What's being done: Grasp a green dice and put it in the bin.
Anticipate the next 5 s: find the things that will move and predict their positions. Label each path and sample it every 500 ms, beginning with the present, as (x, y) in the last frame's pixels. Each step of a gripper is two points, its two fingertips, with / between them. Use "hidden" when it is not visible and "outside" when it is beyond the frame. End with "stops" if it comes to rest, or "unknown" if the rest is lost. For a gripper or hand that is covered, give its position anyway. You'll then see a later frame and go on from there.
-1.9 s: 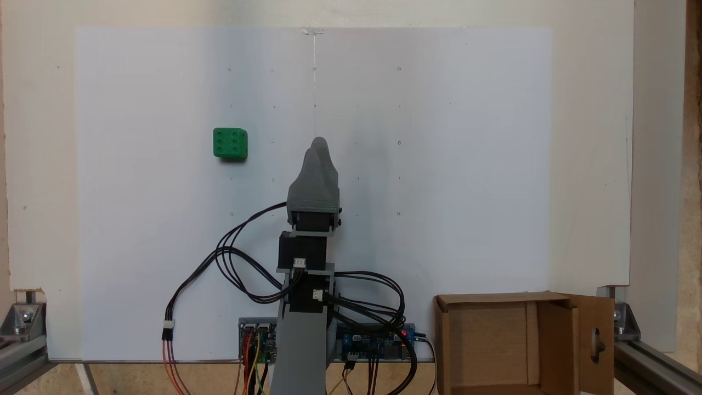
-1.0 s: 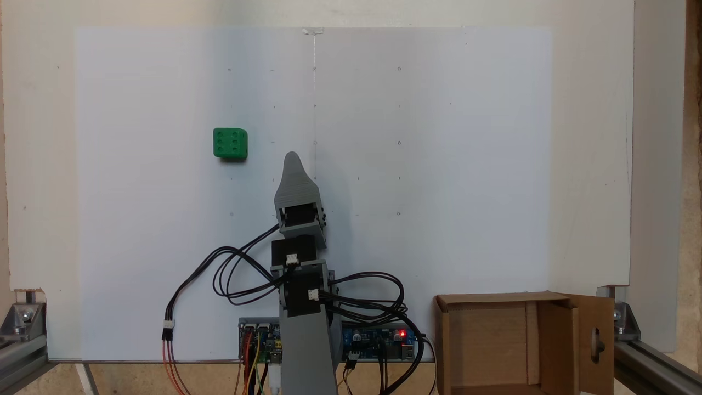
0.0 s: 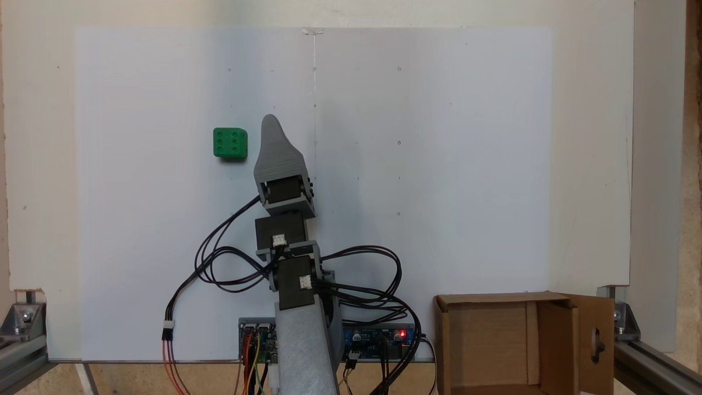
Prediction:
gripper: (264, 116)/(275, 137) (254, 129)/(267, 166) (259, 159)/(266, 205) (237, 124)/(239, 174) (237, 116)/(231, 165) (218, 111)/(216, 159) (218, 110)/(216, 158) (215, 113)/(214, 160) (212, 116)/(213, 161) (216, 112)/(217, 156) (226, 114)/(224, 156)

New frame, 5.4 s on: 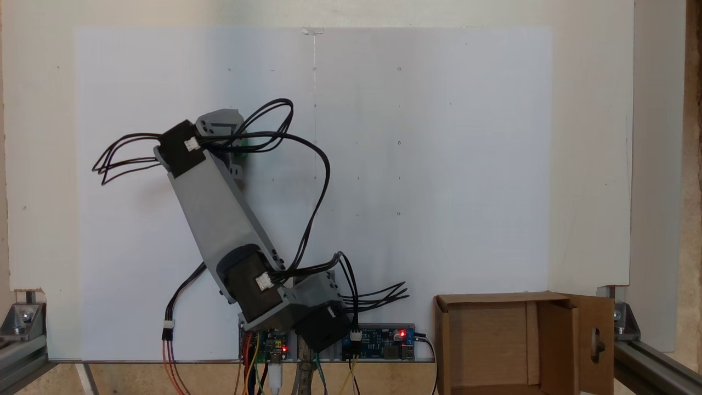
green dice: (230, 144) (230, 144) (230, 144) (230, 144) (231, 145) (231, 145) (233, 147) (234, 160) hidden (497, 293) (493, 338)
gripper: (233, 120)/(231, 161) (235, 121)/(232, 161) (236, 124)/(233, 160) (238, 125)/(235, 161) (239, 126)/(236, 162) (239, 127)/(236, 163) (239, 140)/(237, 160) (236, 148)/(234, 169) (296, 109)/(289, 134) (487, 203)/(467, 222) (516, 376)/(492, 377)

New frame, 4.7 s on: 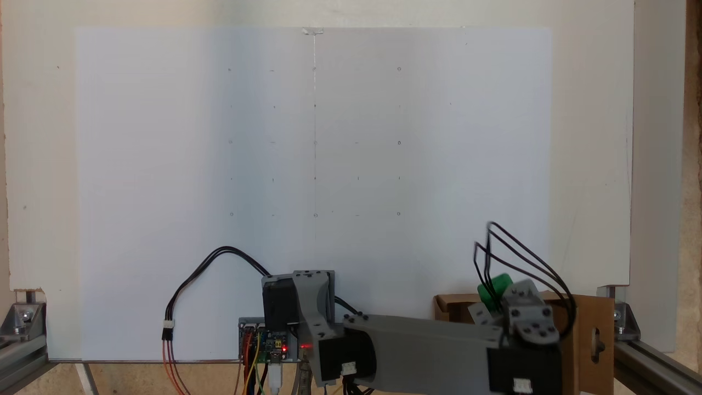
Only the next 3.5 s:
green dice: (497, 293) (490, 369) (508, 349) (495, 346) (488, 345) stops
gripper: (520, 280)/(496, 291) (509, 371)/(487, 372) (527, 348)/(504, 352) (579, 346)/(528, 353) (572, 199)/(515, 226) (307, 118)/(309, 165) (298, 108)/(303, 144) (302, 114)/(306, 133)

